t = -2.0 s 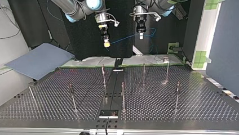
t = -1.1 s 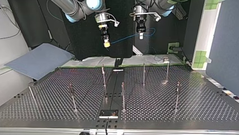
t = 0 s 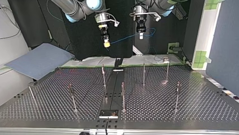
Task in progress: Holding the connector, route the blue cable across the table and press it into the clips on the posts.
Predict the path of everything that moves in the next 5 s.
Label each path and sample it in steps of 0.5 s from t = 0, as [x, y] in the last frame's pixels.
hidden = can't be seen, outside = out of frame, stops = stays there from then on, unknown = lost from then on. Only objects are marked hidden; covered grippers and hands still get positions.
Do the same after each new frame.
robot's right gripper: [107, 44] [107, 44] [107, 44] [107, 44] [107, 44] [107, 44] [107, 44] [113, 38] [113, 37] [113, 37] [113, 39]

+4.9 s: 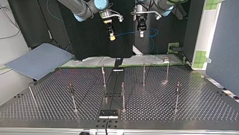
blue cable with connector: [146, 35] [148, 40] [150, 44] [153, 48] [157, 51] [162, 54] [166, 60] [167, 67] [168, 72] [168, 76] [168, 79]
robot's left gripper: [142, 36] [144, 42] [151, 49] [158, 51] [167, 53] [176, 55] [182, 61] [186, 71] [188, 77] [190, 81] [191, 85]
robot's right gripper: [112, 37] [115, 44] [119, 52] [122, 58] [127, 59] [131, 63] [137, 67] [140, 70] [141, 75] [142, 80] [141, 81]

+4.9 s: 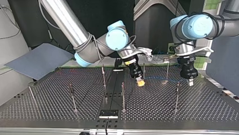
blue cable with connector: [168, 79] [167, 80] [168, 80] [168, 81] [166, 84] stops
robot's left gripper: [191, 85] [188, 85] [189, 87] [193, 95] [190, 96] [191, 93] [190, 87] [182, 75] [179, 69] [176, 76] [169, 80]
robot's right gripper: [141, 81] [140, 81] [140, 81] [140, 82] [135, 86] [136, 85] [136, 85] [135, 85] [133, 86] stops

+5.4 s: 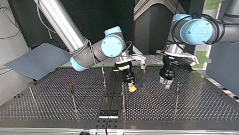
blue cable with connector: [165, 84] [165, 84] [166, 84] [165, 80] [163, 72] [160, 66] [159, 65] [158, 66] [158, 67] [157, 67] [156, 68]
robot's left gripper: [165, 85] [166, 92] [168, 92] [168, 84] [164, 74] [157, 61] [154, 62] [154, 64] [152, 65] [153, 66] [153, 70]
robot's right gripper: [133, 86] [133, 86] [133, 86] [133, 84] [131, 76] [129, 71] [128, 63] [126, 64] [128, 65] [125, 65] [121, 67]

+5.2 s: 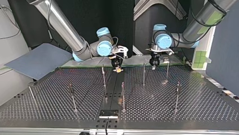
blue cable with connector: [155, 68] [154, 67] [154, 65] [154, 63] [154, 65] [153, 68] [153, 71] [153, 71] [153, 70] [153, 68] [153, 68]
robot's left gripper: [153, 69] [150, 67] [151, 64] [150, 62] [151, 67] [150, 69] [152, 73] [153, 73] [153, 70] [152, 63] [150, 58]
robot's right gripper: [119, 68] [119, 69] [119, 69] [118, 66] [117, 67] [116, 67] [115, 68] [113, 69] [114, 69] [115, 68] [116, 68]

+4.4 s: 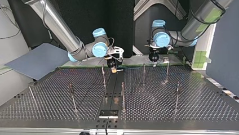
robot's left gripper: [153, 64] [150, 58] [148, 59] [137, 60] [133, 63] [132, 66] [130, 68] [130, 69] [131, 69] [135, 70] [137, 72]
robot's right gripper: [115, 68] [116, 68] [116, 68] [115, 68] [114, 69] [114, 69] [114, 69] [114, 69] [114, 69] [113, 71] [110, 74]

